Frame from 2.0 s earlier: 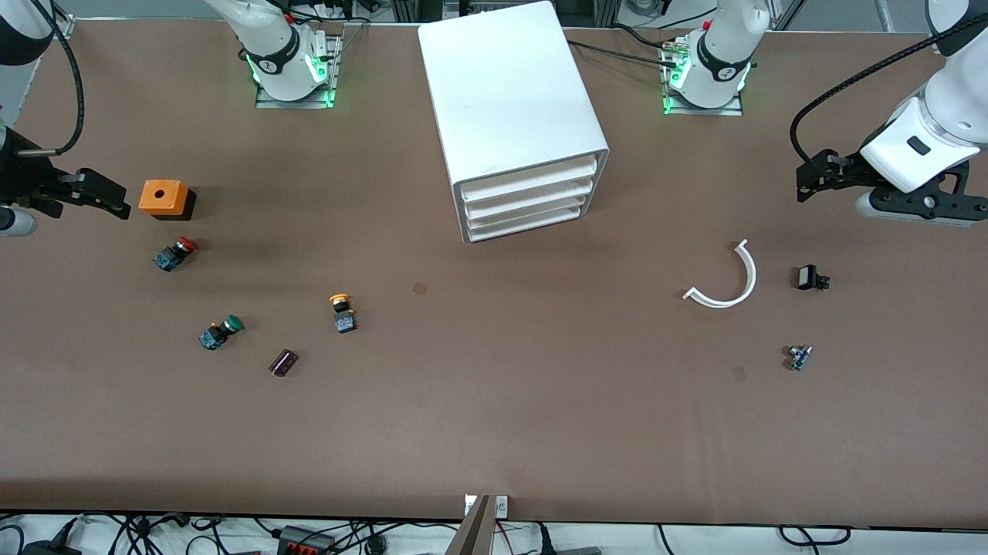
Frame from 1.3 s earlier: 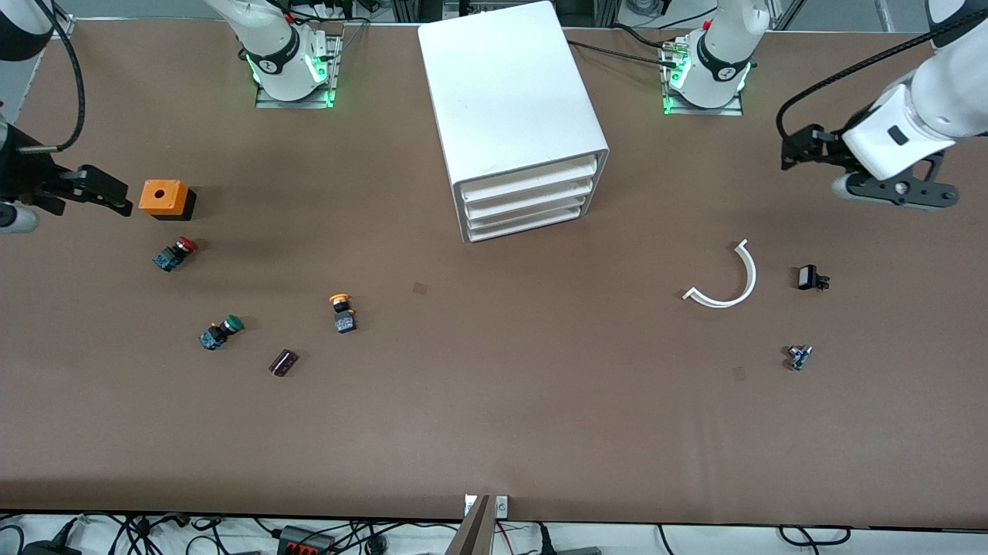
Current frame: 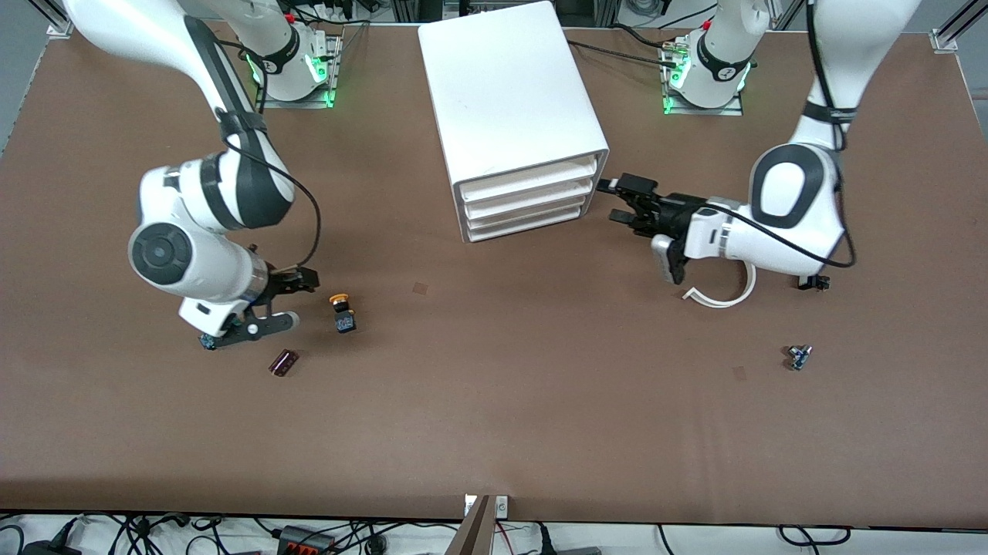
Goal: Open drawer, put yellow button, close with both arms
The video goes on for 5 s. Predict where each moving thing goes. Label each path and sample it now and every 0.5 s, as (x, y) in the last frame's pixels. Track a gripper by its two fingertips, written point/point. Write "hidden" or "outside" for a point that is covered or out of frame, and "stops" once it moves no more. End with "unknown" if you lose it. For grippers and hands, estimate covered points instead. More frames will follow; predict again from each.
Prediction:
white drawer: (526, 170) (526, 170) (526, 170) (528, 173) (535, 196) (539, 211) stops
robot's left gripper: (597, 185)/(608, 213) (569, 179)/(573, 198) (555, 169)/(558, 181) (556, 177)/(556, 181) (566, 217)/(567, 221) (578, 239)/(581, 251) (617, 225)/(636, 242) (680, 210)/(723, 222) (730, 208)/(782, 219) (740, 219)/(791, 229) (741, 220)/(792, 230)
robot's right gripper: (262, 299)/(308, 288) (315, 316)/(356, 303) (324, 325)/(363, 313) (328, 325)/(361, 316) (335, 330)/(352, 325) (321, 340)/(341, 333) (381, 303)/(402, 294) (477, 254)/(500, 245) (526, 244)/(546, 237) (525, 236)/(546, 230) (516, 236)/(546, 227)

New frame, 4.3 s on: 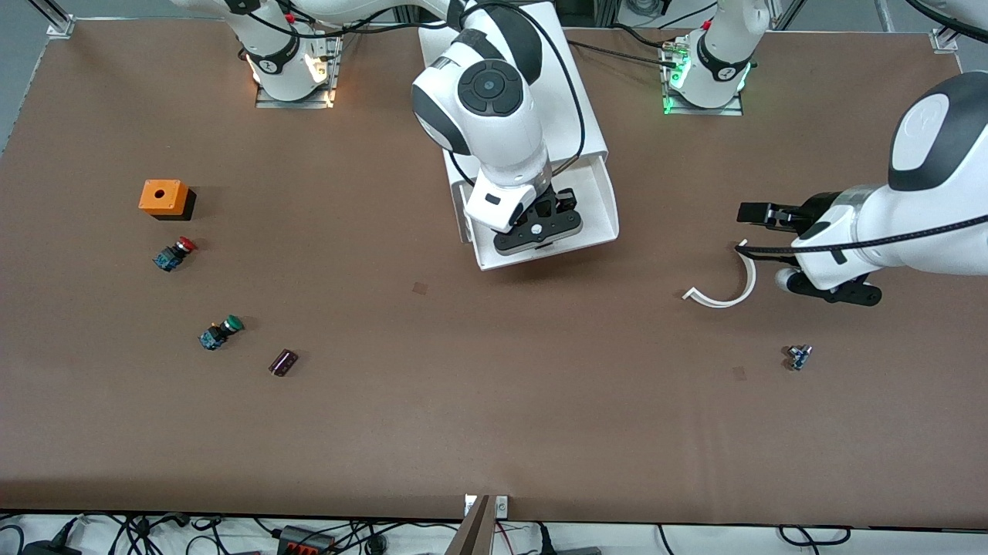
white drawer: (539, 211) (539, 211) (539, 211) (539, 211) (539, 211) (539, 211) (539, 211) (533, 196) (528, 174) stops
robot's left gripper: (740, 216)/(792, 225) (741, 220)/(792, 230) (741, 221)/(792, 230) (699, 246)/(751, 248) (605, 267)/(653, 263) (554, 278)/(601, 273) (541, 274)/(587, 269) (527, 244)/(572, 237) (514, 209)/(558, 203) (514, 202)/(557, 196) (513, 199)/(556, 193)
robot's right gripper: (528, 240)/(549, 234) (521, 235)/(541, 229) (510, 237)/(557, 225) (386, 301)/(443, 295) (221, 308)/(280, 306) (84, 283)/(144, 287) (52, 247)/(115, 249) (69, 259)/(131, 259) (89, 232)/(148, 233) (84, 207)/(144, 207) (76, 203)/(137, 203)

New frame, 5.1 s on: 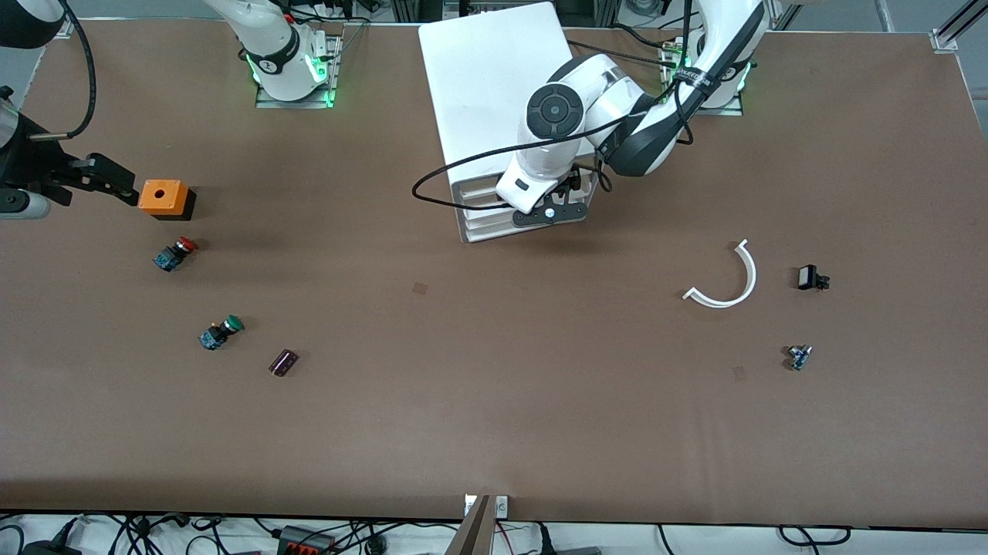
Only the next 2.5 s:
robot's left gripper: (513, 199)/(556, 193) (541, 211)/(588, 206) (640, 235)/(692, 230) (741, 226)/(799, 231) (795, 212)/(858, 218) (790, 203)/(849, 209)

